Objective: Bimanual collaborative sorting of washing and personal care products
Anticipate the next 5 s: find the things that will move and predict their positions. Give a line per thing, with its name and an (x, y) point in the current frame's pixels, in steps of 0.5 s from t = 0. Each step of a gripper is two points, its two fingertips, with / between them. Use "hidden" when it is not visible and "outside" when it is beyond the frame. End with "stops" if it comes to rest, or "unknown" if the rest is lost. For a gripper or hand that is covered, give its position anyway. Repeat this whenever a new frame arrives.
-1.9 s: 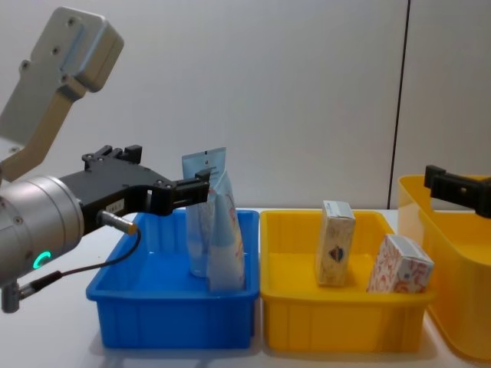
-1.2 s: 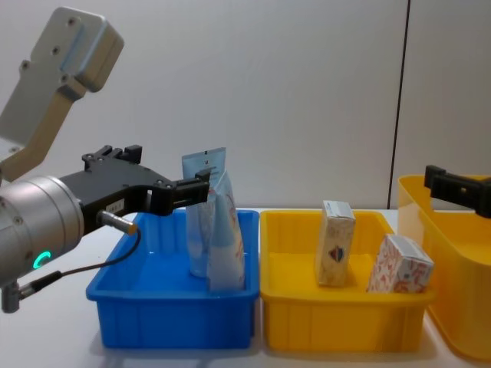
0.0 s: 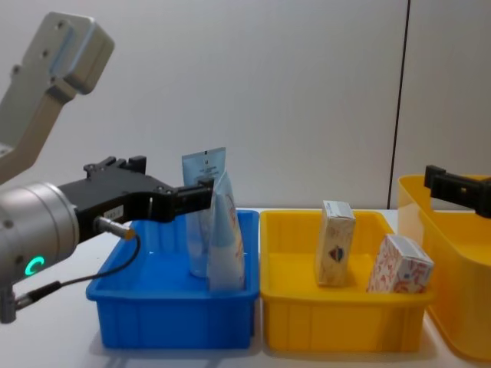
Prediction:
blue and white tube with red logo: (226, 239) (226, 239) (226, 239) (226, 239) (226, 239) (229, 239) (233, 239) (234, 239) (234, 239) (231, 232) (230, 206)
left gripper: (140, 166)/(209, 192) (142, 204)/(210, 224) (169, 227)/(232, 242) (190, 229)/(250, 236) (203, 235)/(262, 239) (211, 242)/(261, 245) (217, 244)/(257, 246) (220, 244)/(254, 247) (222, 245)/(252, 247) (220, 233)/(249, 235) (221, 200)/(249, 202)

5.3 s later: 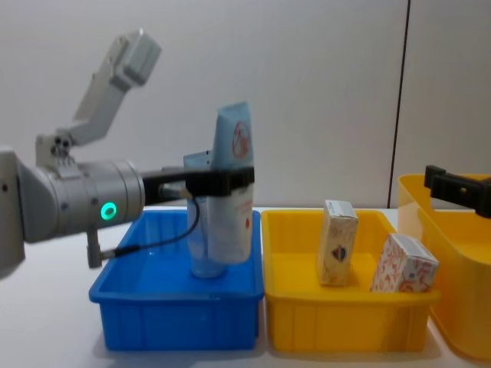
blue and white tube with red logo: (232, 185) (250, 140) (285, 125) (321, 130) (335, 134) (338, 136) (339, 136) (339, 137) (339, 138) (338, 139) (357, 133)
left gripper: (224, 175)/(251, 176) (248, 132)/(272, 131) (288, 117)/(309, 115) (328, 122)/(346, 119) (344, 126)/(360, 123) (347, 127)/(364, 124) (348, 127)/(365, 125) (349, 127)/(366, 125) (349, 127)/(366, 125) (344, 128)/(371, 123) (334, 129)/(378, 121)
right gripper: (430, 179)/(489, 163) (430, 179)/(489, 163) (430, 179)/(489, 163) (426, 178)/(489, 164) (412, 179)/(475, 167) (386, 187)/(445, 173) (353, 200)/(410, 184) (320, 212)/(375, 195) (303, 216)/(343, 203) (299, 217)/(325, 208) (318, 209)/(343, 201)

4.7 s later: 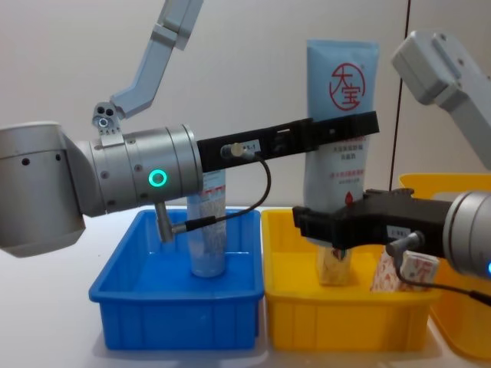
blue and white tube with red logo: (338, 140) (369, 129) (439, 85) (489, 61) hidden hidden hidden (476, 257) stops
left gripper: (341, 128)/(375, 122) (330, 130)/(381, 121) (330, 130)/(381, 121) (330, 130)/(381, 121) (330, 130)/(381, 121) (330, 130)/(381, 121) (330, 130)/(381, 121) (330, 130)/(381, 121) (330, 130)/(381, 121) (325, 137)/(376, 129) (290, 163)/(343, 165)
right gripper: (298, 218)/(321, 209) (332, 203)/(357, 195) (403, 157)/(427, 151) (467, 117)/(489, 114) outside outside outside (486, 186)/(489, 171) (484, 172)/(489, 157) (480, 104)/(489, 98) (480, 57)/(489, 55)

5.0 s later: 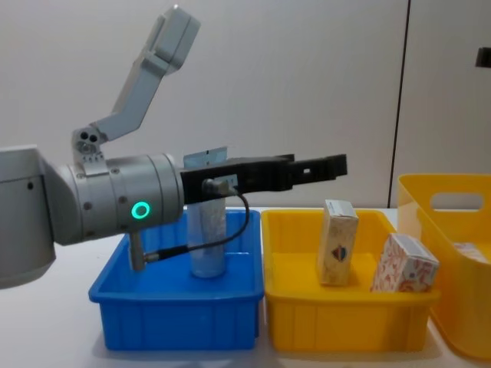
left gripper: (290, 163)/(343, 165) (249, 176)/(305, 188) (205, 174)/(266, 193) (164, 166)/(229, 192) (138, 156)/(207, 186) stops
right gripper: (480, 57)/(489, 55) (461, 104)/(489, 96) (440, 153)/(489, 140) (430, 177)/(489, 161) (430, 178)/(489, 163) (429, 185)/(489, 169) (427, 215)/(489, 199) (426, 246)/(489, 229) (419, 265)/(482, 247) (410, 276)/(470, 256) (400, 288)/(459, 264)

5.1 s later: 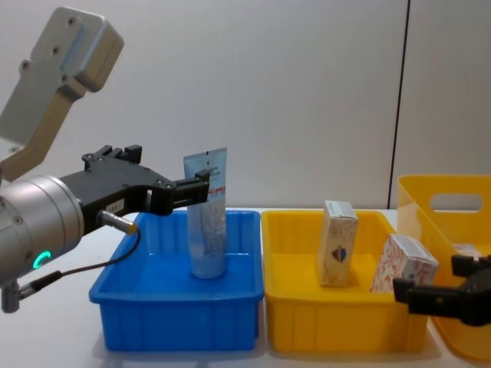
right gripper: (398, 290)/(456, 266) (392, 303)/(451, 278) (397, 305)/(460, 284) (400, 301)/(463, 282) (391, 302)/(456, 284) (379, 301)/(445, 284) (374, 297)/(441, 282) (372, 291)/(440, 278) (367, 287)/(436, 276) (361, 275)/(431, 268) (357, 278)/(429, 270)

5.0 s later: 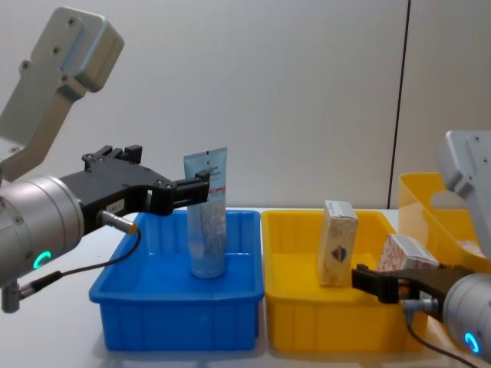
red and white patterned soap box: (402, 275) (400, 275) (393, 275) (386, 238) (404, 157) (463, 98) (488, 113) hidden hidden hidden hidden
right gripper: (357, 278)/(429, 270) (370, 279)/(420, 274) (376, 278)/(413, 275) (379, 239)/(411, 237) (399, 149)/(430, 149) (449, 84)/(480, 84) outside outside outside outside outside

